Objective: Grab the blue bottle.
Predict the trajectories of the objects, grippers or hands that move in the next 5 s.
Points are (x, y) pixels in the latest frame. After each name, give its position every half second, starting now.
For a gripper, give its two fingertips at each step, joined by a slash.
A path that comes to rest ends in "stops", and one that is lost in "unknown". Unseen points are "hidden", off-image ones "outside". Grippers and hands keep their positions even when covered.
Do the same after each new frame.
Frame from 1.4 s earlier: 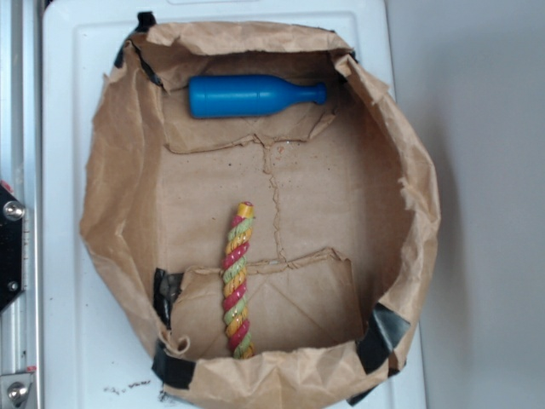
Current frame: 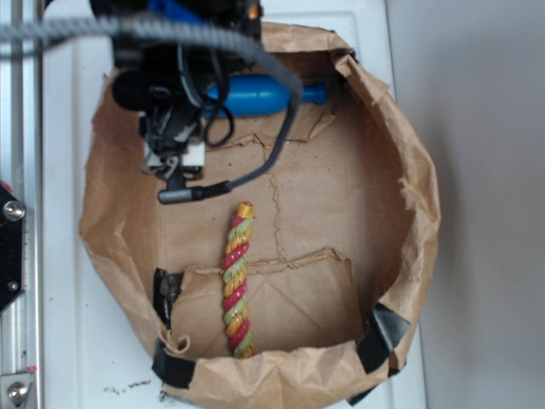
blue plastic bottle: (254, 95) (254, 95) (254, 95) (254, 95) (254, 95) hidden hidden (266, 106) (259, 122) (243, 122) (209, 120)
black robot gripper: (186, 162)/(186, 43) (224, 236)/(226, 117) (271, 206)/(272, 95) (290, 182)/(290, 74) (290, 181)/(290, 73) (244, 185)/(246, 88) (249, 172)/(251, 81) (271, 165)/(276, 77) (266, 153)/(271, 95) (256, 150)/(258, 98) (229, 147)/(228, 95)

